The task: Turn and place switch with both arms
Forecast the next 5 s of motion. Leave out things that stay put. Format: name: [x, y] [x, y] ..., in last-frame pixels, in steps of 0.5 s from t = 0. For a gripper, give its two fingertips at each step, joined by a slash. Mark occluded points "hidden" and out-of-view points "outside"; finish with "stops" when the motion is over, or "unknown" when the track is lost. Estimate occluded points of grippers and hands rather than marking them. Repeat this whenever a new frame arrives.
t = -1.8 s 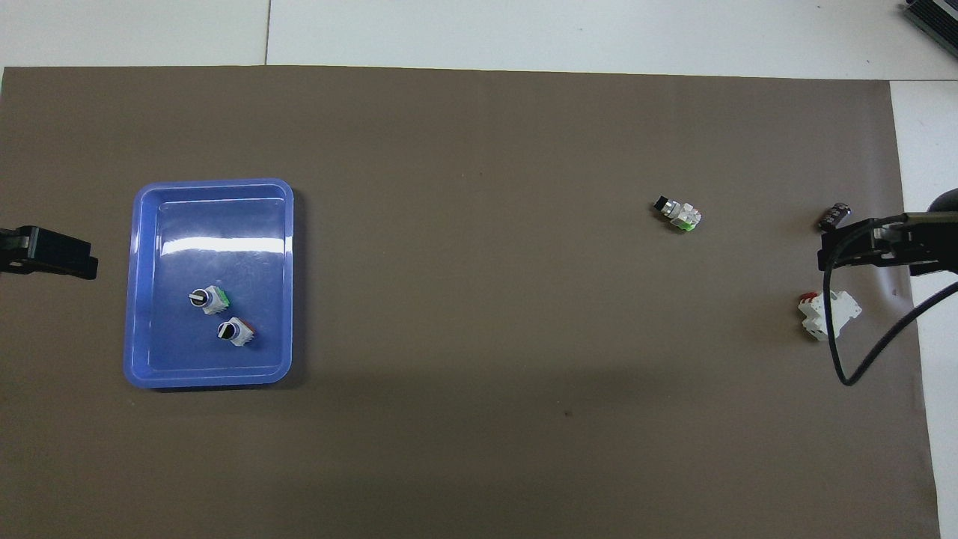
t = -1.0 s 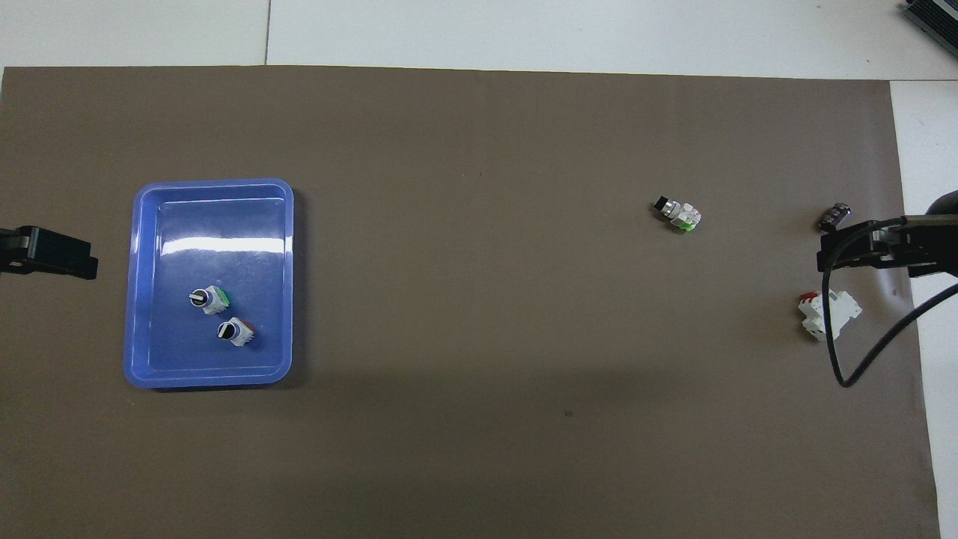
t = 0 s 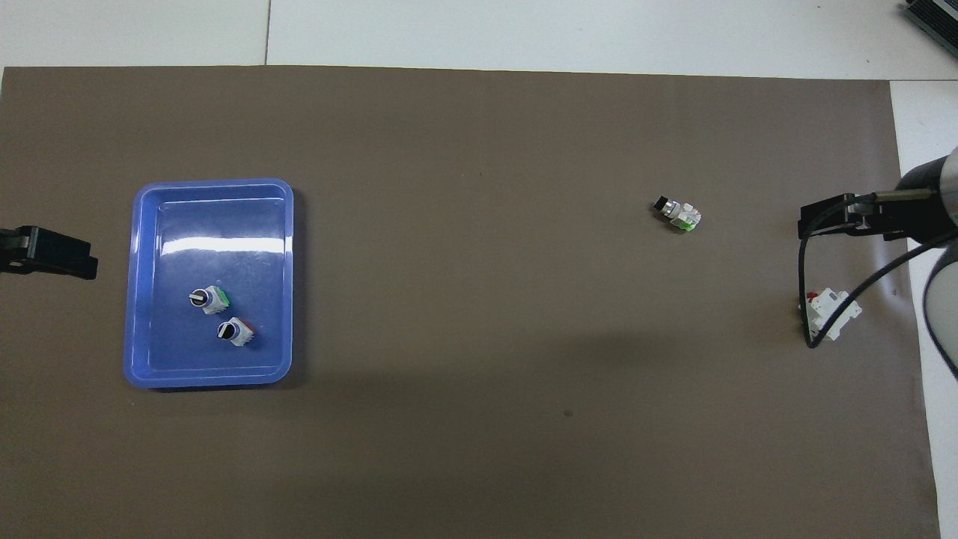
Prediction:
white and green rotary switch with black knob: [678, 214] [678, 214] [677, 213] [677, 211] [647, 209] [554, 224] [449, 255] [410, 270] [404, 275] [399, 279] [387, 285]
robot's left gripper: [86, 267]/outside [85, 267]/outside [85, 267]/outside [85, 267]/outside [85, 267]/outside [85, 267]/outside [87, 268]/outside [92, 264]/[1, 281] [138, 245]/[70, 297] [171, 231]/[137, 319] [220, 233]/[225, 319]
robot's right gripper: [887, 229]/[806, 227] [770, 181]/[716, 205] [714, 214]/[679, 247] [701, 214]/[677, 236] [683, 206]/[673, 220] [567, 219]/[562, 239] [461, 247]/[460, 271] [433, 262]/[430, 290] [430, 265]/[428, 293] [429, 265]/[427, 293] [410, 273]/[407, 302]

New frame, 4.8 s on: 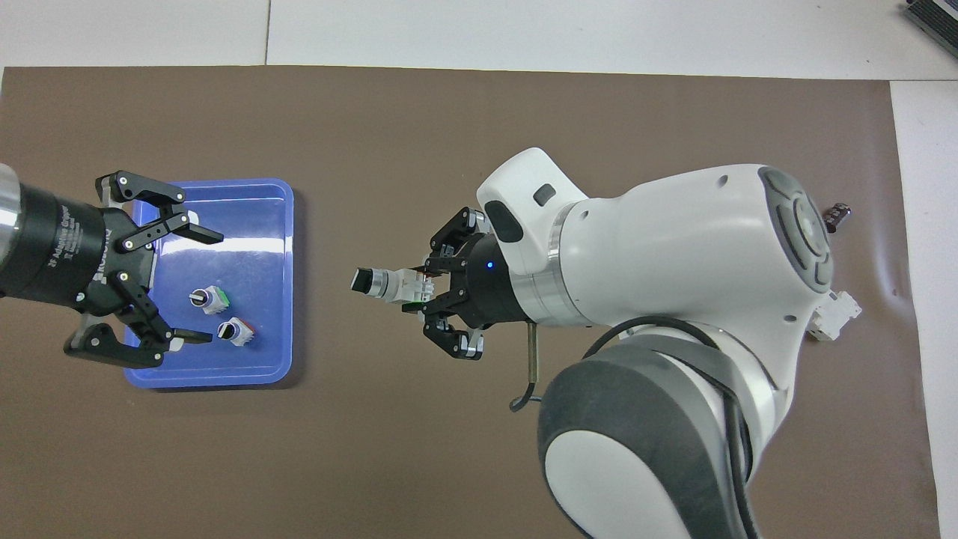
robot's left gripper: [212, 242]/[201, 333] [234, 232]/[253, 303] [264, 262]/[283, 316] [289, 254]/[312, 299] [300, 249]/[322, 288] [332, 260]/[349, 286] [337, 266]/[352, 289] [339, 270]/[343, 277] [345, 273]/[347, 283] [353, 278]/[352, 289] [349, 287]/[345, 295]
robot's right gripper: [419, 273]/[417, 302] [402, 276]/[399, 305] [402, 276]/[399, 304] [402, 275]/[398, 303] [402, 274]/[398, 303] [402, 274]/[398, 303] [402, 274]/[398, 303] [401, 274]/[397, 302] [406, 276]/[402, 304] stops

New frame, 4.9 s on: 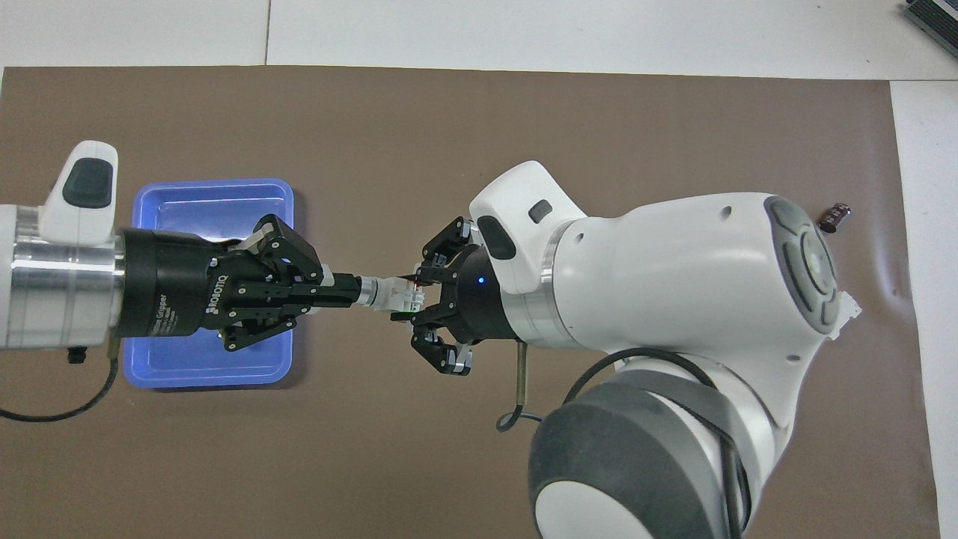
white and green rotary switch with black knob: [380, 293] [376, 297] [370, 304] [356, 320] [318, 312] [277, 288] [255, 271] [244, 279] stops
robot's left gripper: [351, 285]/[346, 293] [347, 292]/[342, 297] [340, 300]/[333, 304] [329, 317]/[322, 321] [291, 308]/[284, 311] [244, 286]/[237, 288] [246, 263]/[239, 264] [235, 276]/[223, 277] [246, 266]/[187, 270] [178, 255]/[105, 255] [140, 246]/[52, 242]
robot's right gripper: [410, 281]/[405, 310] [406, 285]/[403, 314] [400, 291]/[396, 320] [426, 250]/[407, 332] [606, 168]/[575, 237] [686, 153]/[628, 203] [775, 186]/[699, 201] [920, 243]/[831, 240] [926, 266]/[840, 261] [924, 278]/[840, 273] [925, 277]/[839, 275]

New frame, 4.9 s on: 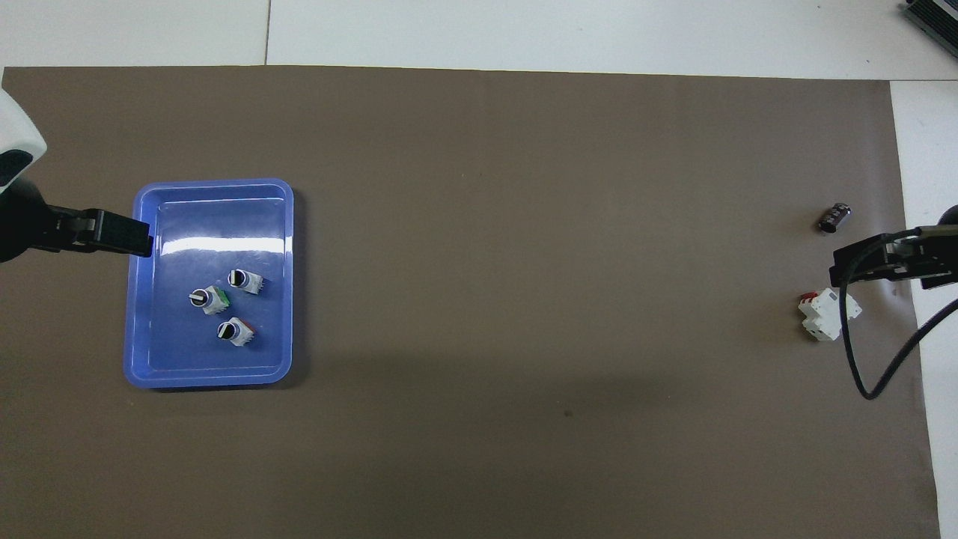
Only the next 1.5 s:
robot's left gripper: [142, 246]/[55, 241] [126, 267]/[37, 263] [111, 280]/[21, 279] [98, 282]/[7, 283]

